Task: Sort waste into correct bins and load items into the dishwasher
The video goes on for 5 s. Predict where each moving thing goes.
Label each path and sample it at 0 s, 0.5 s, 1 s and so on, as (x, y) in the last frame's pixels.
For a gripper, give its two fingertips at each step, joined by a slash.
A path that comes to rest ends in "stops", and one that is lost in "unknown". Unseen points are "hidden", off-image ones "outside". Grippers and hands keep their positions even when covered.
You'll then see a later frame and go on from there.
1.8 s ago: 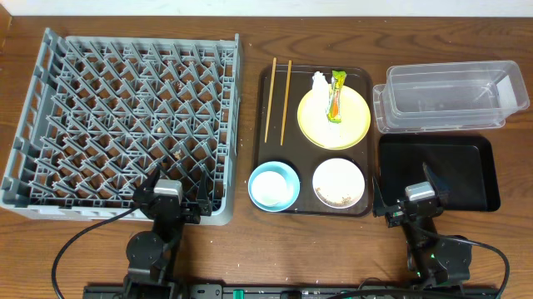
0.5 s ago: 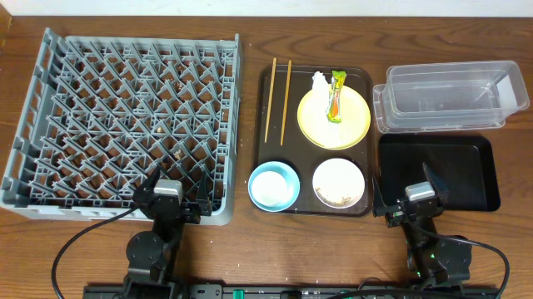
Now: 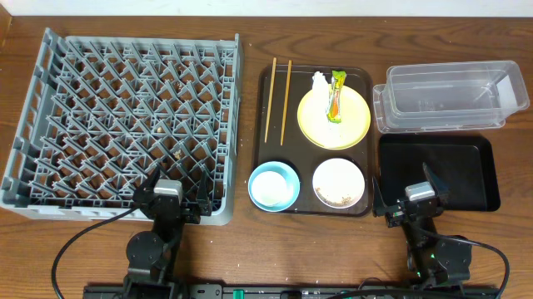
green and orange snack wrapper: (336, 96) (336, 96) (336, 96) (336, 96) (336, 96) (336, 96) (339, 97) (363, 78) (438, 96) (435, 105) (435, 105)
robot's left gripper: (160, 168)/(204, 173) (153, 156)/(200, 163) (143, 131)/(194, 136) (149, 117)/(199, 119) (157, 124)/(205, 126) (164, 126)/(209, 127) stops
robot's right gripper: (375, 177)/(421, 165) (362, 180)/(407, 160) (370, 157)/(418, 134) (353, 118)/(392, 106) (328, 112)/(350, 110) (326, 103)/(340, 104) (337, 106)/(339, 107) (362, 88)/(362, 88) (432, 88)/(437, 98) (355, 77)/(378, 87) (321, 117)/(343, 117)

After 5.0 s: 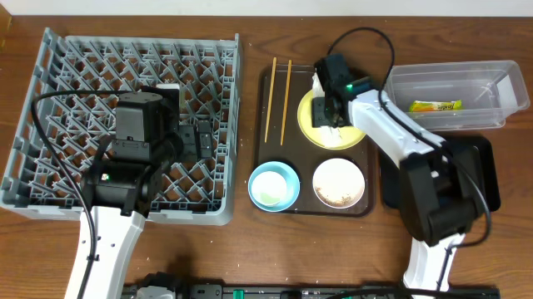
green and orange snack wrapper: (435, 105) (435, 105) (435, 109) (435, 116) stops
crumpled white napkin: (326, 109) (342, 88) (373, 87) (411, 97) (428, 100) stops
white cup: (270, 188) (270, 188) (270, 188) (270, 188) (270, 188) (270, 188) (270, 180) (270, 167) (277, 135) (275, 123) (274, 115)
robot's left gripper: (165, 126)/(210, 127) (165, 126)/(210, 127) (165, 126)/(210, 127) (165, 126)/(210, 127) (165, 126)/(210, 127) (187, 134)/(229, 137) (167, 138)/(210, 135) (134, 144)/(174, 127) (193, 128)/(221, 121) (248, 120)/(256, 130) (253, 120)/(261, 131)
robot's right gripper: (321, 117)/(343, 117) (335, 117)/(335, 117) (436, 81)/(436, 81) (416, 67)/(430, 92) (317, 104)/(343, 104) (293, 127)/(314, 123) (281, 173)/(295, 165) (286, 181)/(286, 181) (292, 127)/(292, 127) (286, 108)/(286, 108) (279, 105)/(279, 105)

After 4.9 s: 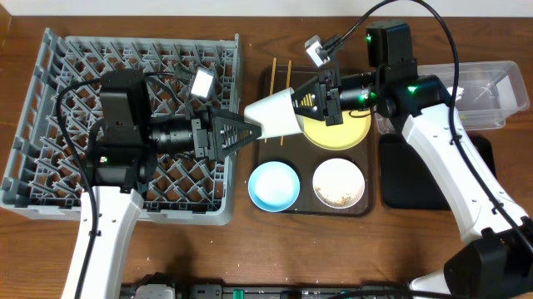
white cup: (274, 115) (272, 120) (268, 125) (239, 122) (187, 134) (157, 167) (143, 187) (151, 188) stops
robot's left gripper: (253, 120)/(261, 131) (262, 126)/(269, 141) (262, 125)/(268, 137) (260, 123)/(267, 133) (173, 142)/(190, 130) (120, 195)/(144, 174) (133, 199)/(154, 178) (130, 199)/(163, 169) (172, 141)/(208, 134) (179, 139)/(217, 134) (179, 139)/(216, 134)
robot's right gripper: (279, 105)/(279, 105) (294, 97)/(294, 97) (266, 118)/(266, 118) (265, 123)/(267, 112) (298, 118)/(317, 112) (303, 123)/(325, 117) (302, 125)/(326, 120) (302, 125)/(326, 120) (312, 161)/(333, 161) (312, 173)/(326, 174) (323, 179)/(323, 179)

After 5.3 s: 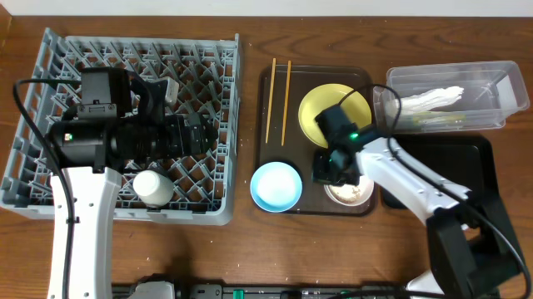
white bowl: (349, 182) (386, 159) (416, 150) (429, 149) (430, 149) (430, 150) (424, 151) (397, 159) (357, 180) (338, 184) (338, 184)
rice and food scraps: (349, 187) (389, 169) (423, 179) (430, 184) stops
robot's left gripper: (179, 138)/(216, 133) (179, 138)/(216, 133) (179, 138)/(216, 133) (179, 138)/(216, 133) (179, 137)/(216, 132) (179, 136)/(216, 131) (179, 136)/(216, 131) (180, 134)/(215, 130) (194, 136)/(230, 138) (196, 123)/(231, 125) (265, 100)/(291, 108)
robot's right gripper: (323, 178)/(324, 178) (368, 141)/(368, 141) (411, 143)/(411, 143) (427, 147)/(427, 147) (428, 146)/(428, 146) (428, 144)/(428, 144) (429, 144)/(429, 144) (391, 152)/(391, 152) (331, 184)/(331, 184) (323, 162)/(350, 159) (385, 128)/(413, 142)

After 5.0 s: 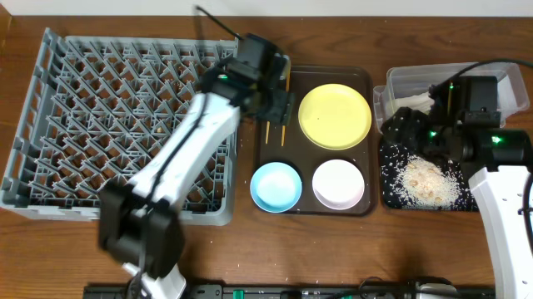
wooden chopstick: (286, 103) (286, 103) (286, 103) (289, 105) (236, 95) (216, 109) (222, 117) (227, 125) stops
robot's left gripper: (265, 100)/(291, 108) (277, 99)/(295, 105) (284, 107)/(290, 109) (287, 107)/(289, 108) (230, 98)/(232, 98) (213, 114)/(216, 114) (213, 121)/(224, 122) (258, 75)/(273, 79) (265, 93)/(277, 96) (273, 102)/(284, 105) (276, 106)/(278, 107)

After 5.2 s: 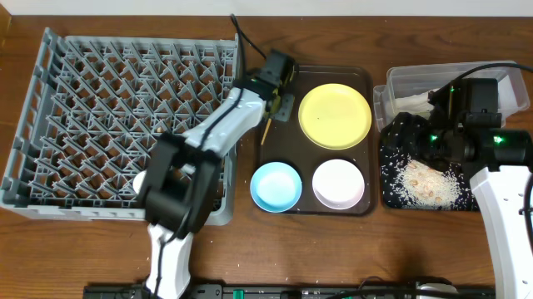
wooden chopstick: (277, 105) (243, 92) (220, 112) (221, 131) (221, 131) (221, 131) hidden hidden hidden (221, 131) (221, 131)
robot's left gripper: (274, 103)/(276, 104) (230, 96)/(232, 97) (218, 112)/(220, 112) (214, 120)/(221, 121) (187, 106)/(222, 111) (167, 122)/(214, 128) (168, 121)/(216, 128) (241, 115)/(279, 129) (296, 147)/(328, 164) (312, 163)/(327, 174) (316, 174)/(317, 174)
robot's right gripper: (383, 133)/(413, 148) (383, 135)/(413, 150) (383, 133)/(413, 148) (383, 133)/(413, 148) (378, 124)/(413, 136) (376, 120)/(416, 121) (375, 125)/(415, 126) (447, 124)/(482, 149) (454, 130)/(489, 158) stops

